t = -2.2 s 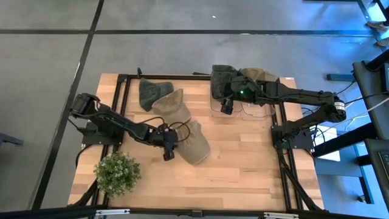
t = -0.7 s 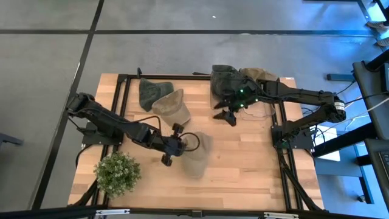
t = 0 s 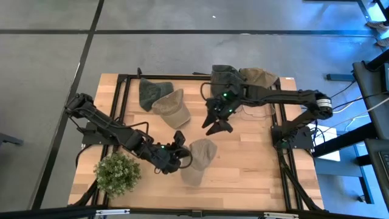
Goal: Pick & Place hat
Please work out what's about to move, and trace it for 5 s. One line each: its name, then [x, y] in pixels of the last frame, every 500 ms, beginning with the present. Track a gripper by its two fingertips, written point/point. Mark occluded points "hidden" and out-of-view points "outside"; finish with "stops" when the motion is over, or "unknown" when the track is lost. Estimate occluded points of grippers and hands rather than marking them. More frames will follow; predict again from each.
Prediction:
tan baseball cap: [198, 161] [199, 160] [199, 159] [199, 158] [203, 149] [210, 137] [230, 110] [250, 90] [259, 93] [259, 90] [258, 86]
robot's left gripper: [190, 153]/[190, 153] [190, 153]/[190, 153] [190, 152]/[190, 152] [190, 152]/[190, 152] [190, 151]/[189, 153] [177, 140]/[176, 145] [176, 131]/[176, 136] [176, 126]/[176, 132] stops
robot's right gripper: [207, 134]/[203, 128] [206, 146]/[201, 142] [207, 147]/[203, 141] [207, 146]/[205, 143] [207, 144]/[206, 144] [217, 127]/[216, 126] [244, 91]/[245, 89] [258, 85]/[259, 84] [267, 86]/[268, 84] [264, 80]/[265, 79] [261, 74]/[262, 73]

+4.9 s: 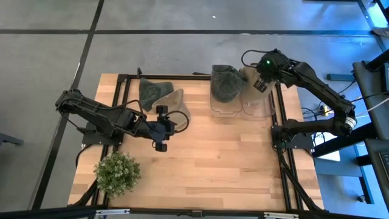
robot's left gripper: [177, 125]/[177, 130] [177, 125]/[177, 130] [177, 125]/[177, 130] [177, 125]/[177, 130] [177, 126]/[177, 131] [177, 126]/[177, 131] [177, 126]/[177, 131] [176, 118]/[178, 123] [163, 103]/[166, 106] [159, 93]/[163, 95] [158, 94]/[163, 96]
robot's right gripper: [263, 73]/[264, 71] [261, 80]/[262, 79] [264, 79]/[265, 78] [263, 79]/[264, 78] [263, 79]/[266, 76] [264, 75]/[269, 70] [263, 75]/[268, 69] [245, 73]/[250, 68] [230, 88]/[234, 82] stops

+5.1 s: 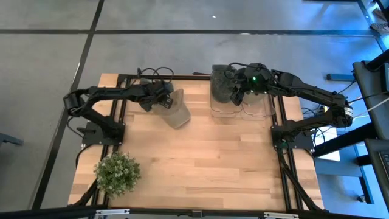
tan baseball cap: [172, 108] [172, 108] [173, 109] [178, 105] [182, 111] [187, 130] [196, 141] [198, 142] [200, 144] [200, 141] [212, 132]
robot's left gripper: [160, 96]/[164, 98] [160, 100]/[164, 102] [162, 102]/[162, 102] [170, 97]/[170, 97] [181, 104]/[181, 104] [187, 120]/[187, 120] [197, 132]/[197, 132] [201, 136]/[201, 136] [200, 138]/[200, 138] [200, 135]/[200, 136] [188, 114]/[189, 120]
robot's right gripper: [228, 88]/[232, 82] [228, 88]/[232, 82] [228, 88]/[232, 82] [224, 94]/[226, 87] [204, 102]/[205, 94] [199, 116]/[197, 107] [206, 129]/[203, 121] [204, 137]/[201, 129] [205, 138]/[204, 135] [206, 136]/[205, 136] [217, 124]/[217, 123]

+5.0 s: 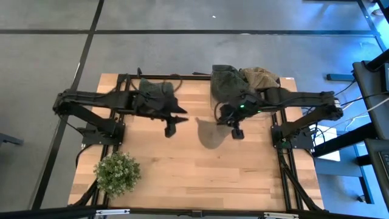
tan baseball cap: [212, 132] [240, 105] [263, 95] [260, 94] [258, 94] [258, 94] [259, 92] stops
robot's left gripper: [188, 114]/[189, 120] [183, 106]/[185, 112] [185, 104]/[187, 109] [186, 105]/[188, 111] [186, 107]/[188, 113] [186, 107]/[188, 113] [186, 107]/[188, 113] [186, 106]/[188, 112] [170, 99]/[174, 102] [152, 100]/[157, 101] [146, 99]/[151, 100]
robot's right gripper: [217, 124]/[217, 123] [250, 94]/[250, 93] [269, 84]/[270, 83] [267, 85]/[267, 84] [263, 88]/[263, 87] [262, 82]/[263, 81] [265, 81]/[268, 76] [274, 73]/[278, 68] [249, 78]/[254, 73] [238, 92]/[242, 87] [237, 91]/[241, 85]

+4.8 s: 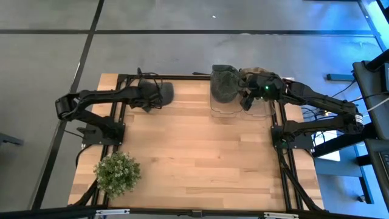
dark green baseball cap: [154, 94] [154, 95] [157, 102] [167, 116] [176, 130] [187, 135] [191, 141] [193, 141] [192, 139] [197, 130] [211, 109]
robot's left gripper: [147, 102]/[151, 102] [148, 101]/[152, 102] [148, 106]/[152, 108] [153, 113]/[154, 113] [166, 128]/[166, 128] [180, 131]/[180, 131] [185, 136]/[185, 136] [186, 136]/[186, 136] [186, 134]/[186, 134] [186, 132]/[186, 134] [176, 121]/[176, 128]
robot's right gripper: [237, 91]/[241, 85] [237, 91]/[241, 85] [237, 91]/[241, 85] [236, 92]/[240, 87] [231, 95]/[234, 90] [218, 110]/[219, 105] [204, 121]/[203, 115] [201, 127]/[199, 122] [201, 126]/[200, 126] [201, 125]/[201, 124] [212, 103]/[212, 102]

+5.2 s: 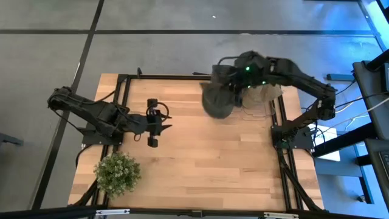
dark green baseball cap: [218, 99] [227, 90] [228, 89] [228, 89] stops
robot's left gripper: [172, 118]/[172, 124] [172, 115]/[172, 121] [170, 118]/[170, 124] [170, 118]/[170, 124] [170, 117]/[170, 123] [170, 115]/[170, 121] [170, 115]/[170, 121] [170, 115]/[170, 121] [169, 109]/[170, 115] [159, 108]/[159, 112] [155, 104]/[156, 108]
robot's right gripper: [221, 89]/[221, 88] [229, 80]/[229, 79] [226, 82]/[226, 81] [226, 82]/[226, 81] [225, 77]/[225, 76] [228, 81]/[229, 80] [230, 81]/[231, 79] [226, 82]/[231, 73] [241, 121]/[240, 110] [255, 141]/[248, 130] [255, 135]/[251, 124]

